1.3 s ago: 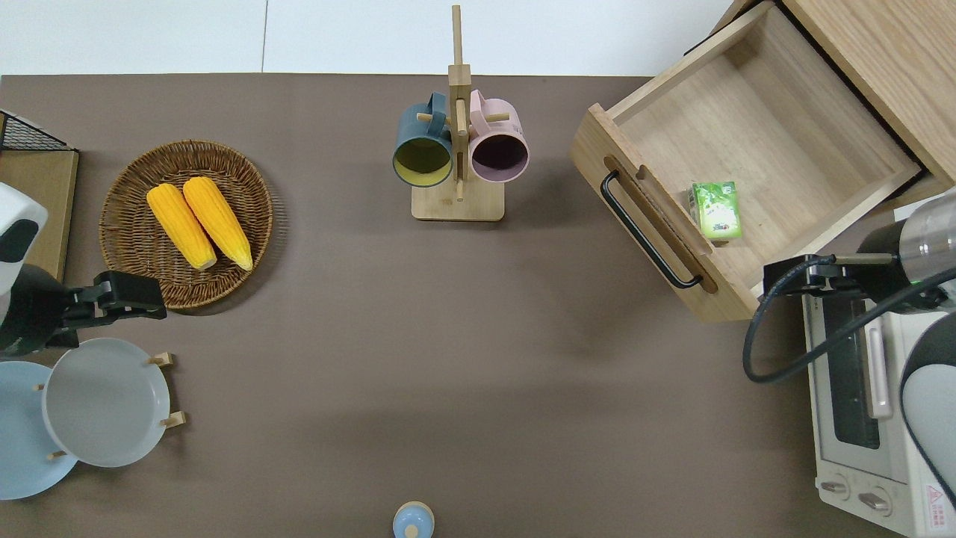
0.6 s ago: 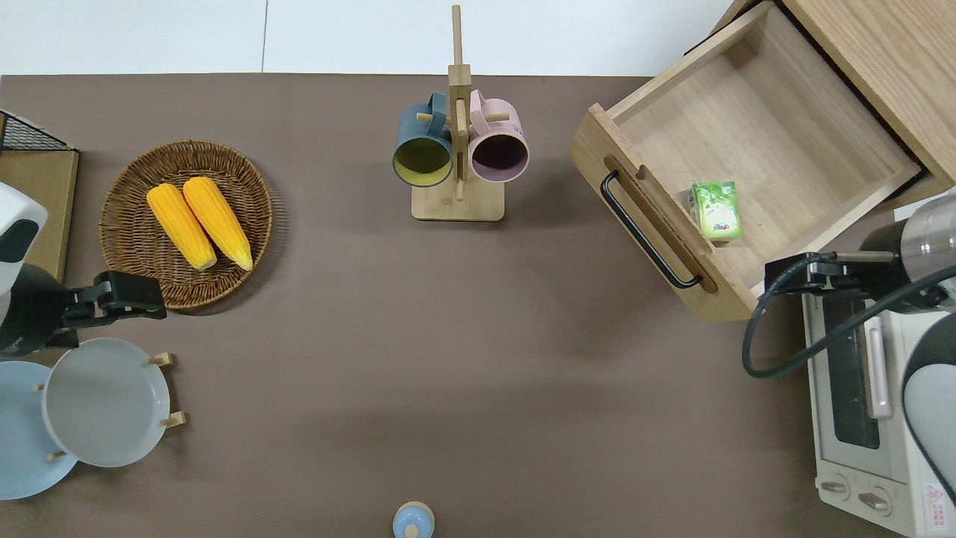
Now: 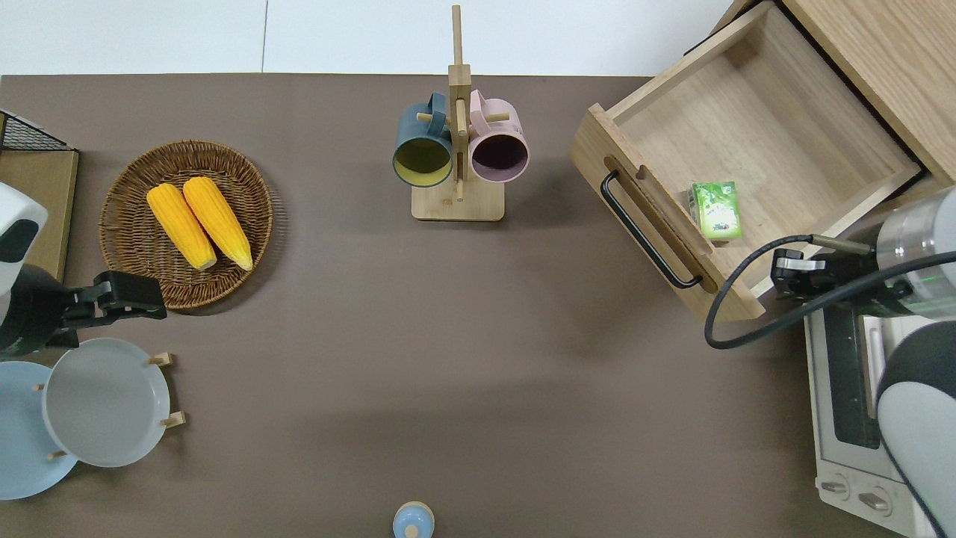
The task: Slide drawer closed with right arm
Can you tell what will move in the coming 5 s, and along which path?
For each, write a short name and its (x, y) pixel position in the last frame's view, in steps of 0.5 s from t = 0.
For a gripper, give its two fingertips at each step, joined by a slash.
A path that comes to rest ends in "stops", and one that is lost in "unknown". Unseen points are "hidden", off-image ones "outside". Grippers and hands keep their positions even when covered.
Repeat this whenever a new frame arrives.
wooden drawer with black handle: (741, 163) (741, 163) (741, 163) (741, 163) (741, 163) (741, 163) (750, 157) (786, 132) (827, 103) (868, 75) (898, 52)
right gripper: (778, 265)/(781, 285) (737, 279)/(743, 298) (690, 290)/(700, 306) (650, 287)/(661, 301) (632, 276)/(642, 290) (637, 253)/(648, 266) (653, 226)/(663, 240) (693, 194)/(703, 208) (734, 166)/(745, 180) (778, 138)/(789, 151) (815, 119)/(826, 132)

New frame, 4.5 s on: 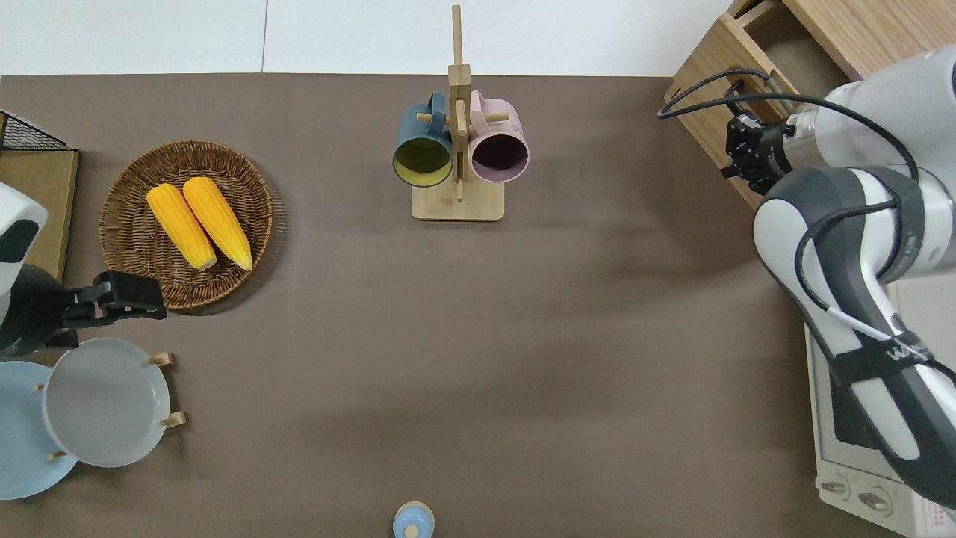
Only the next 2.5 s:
wooden drawer with black handle: (871, 73) (900, 51) stops
right gripper: (781, 136)/(792, 149) (818, 118)/(828, 131) (819, 119)/(829, 132) (778, 135)/(787, 151) (724, 175)/(729, 193) (742, 210)/(745, 230)

